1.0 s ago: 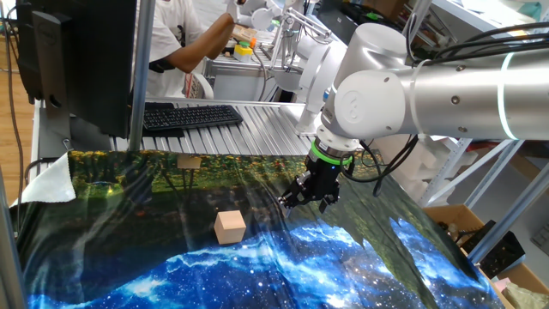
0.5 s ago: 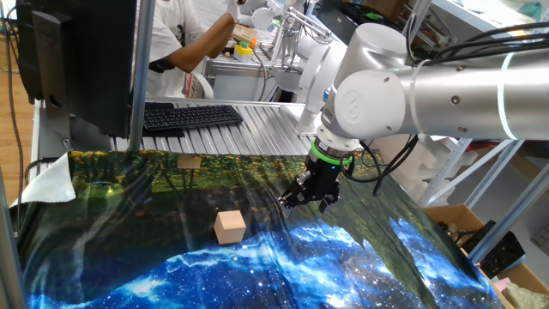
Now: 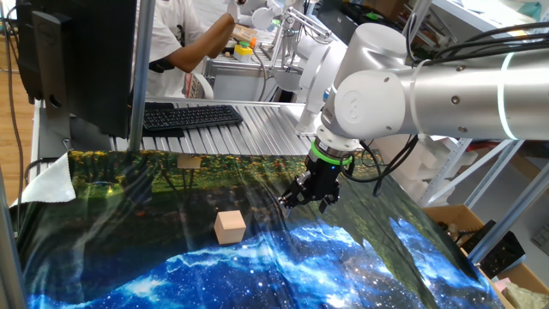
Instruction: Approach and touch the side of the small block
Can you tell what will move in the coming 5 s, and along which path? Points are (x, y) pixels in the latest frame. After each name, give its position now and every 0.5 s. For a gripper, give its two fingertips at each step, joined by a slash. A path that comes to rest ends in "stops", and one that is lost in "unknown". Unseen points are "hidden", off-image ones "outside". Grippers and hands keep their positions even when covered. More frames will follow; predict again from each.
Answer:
gripper: (284, 217)/(319, 213) (285, 216)/(319, 213) (294, 218)/(307, 216) (301, 216)/(302, 216) (302, 216)/(302, 216) (301, 217)/(301, 217) (298, 222)/(298, 222) (289, 227)/(289, 227) (274, 224)/(274, 224) (267, 222)/(267, 222) (259, 222)/(259, 222)

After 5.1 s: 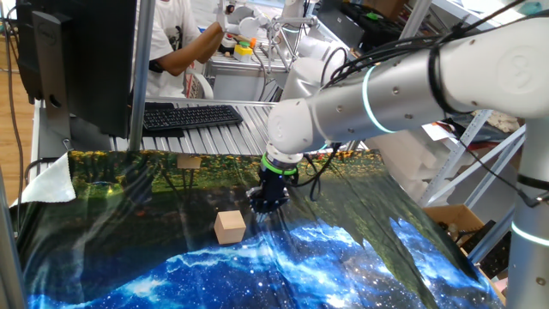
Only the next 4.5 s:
gripper: (258, 222)/(258, 222) (258, 220)/(258, 220) (255, 222)/(255, 222) (252, 227)/(252, 227) (247, 230)/(247, 230) (243, 230)/(243, 230) (243, 230)/(243, 230) (250, 223)/(250, 223) (255, 222)/(255, 222) (261, 219)/(261, 219)

